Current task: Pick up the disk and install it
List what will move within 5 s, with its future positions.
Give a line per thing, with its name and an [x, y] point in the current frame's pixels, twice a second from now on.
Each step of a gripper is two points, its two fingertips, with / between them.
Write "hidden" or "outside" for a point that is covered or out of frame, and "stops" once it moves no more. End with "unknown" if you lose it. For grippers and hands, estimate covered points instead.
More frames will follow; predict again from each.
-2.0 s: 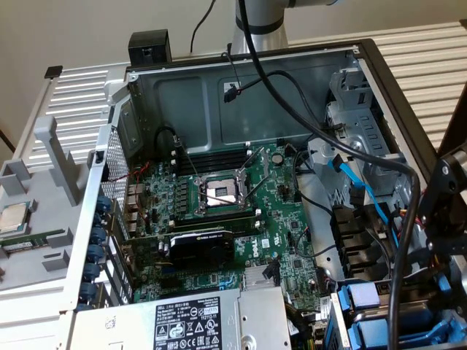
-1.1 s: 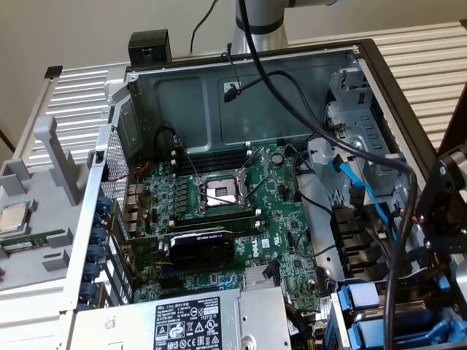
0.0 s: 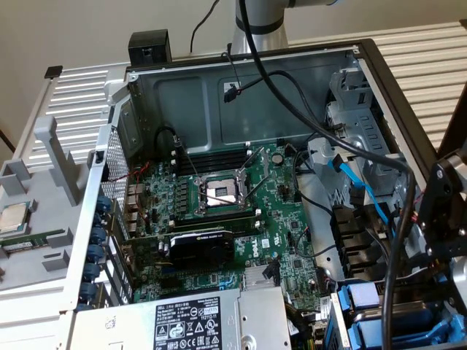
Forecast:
black robot gripper: [406, 268]/[414, 279] [406, 268]/[414, 279] [405, 268]/[413, 279] [404, 268]/[412, 279] [403, 269]/[409, 281] [401, 271]/[408, 282] stops

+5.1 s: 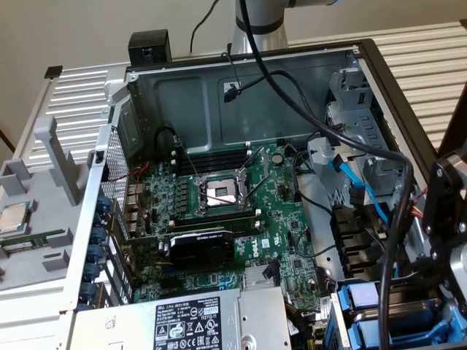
black robot gripper: [401, 271]/[405, 283] [400, 271]/[404, 283] [400, 271]/[404, 283] [401, 273]/[406, 284] [403, 275]/[409, 287] [405, 276]/[413, 289] [405, 275]/[414, 288] [404, 275]/[415, 287] [404, 273]/[416, 285] [405, 271]/[417, 283] [405, 270]/[417, 281]

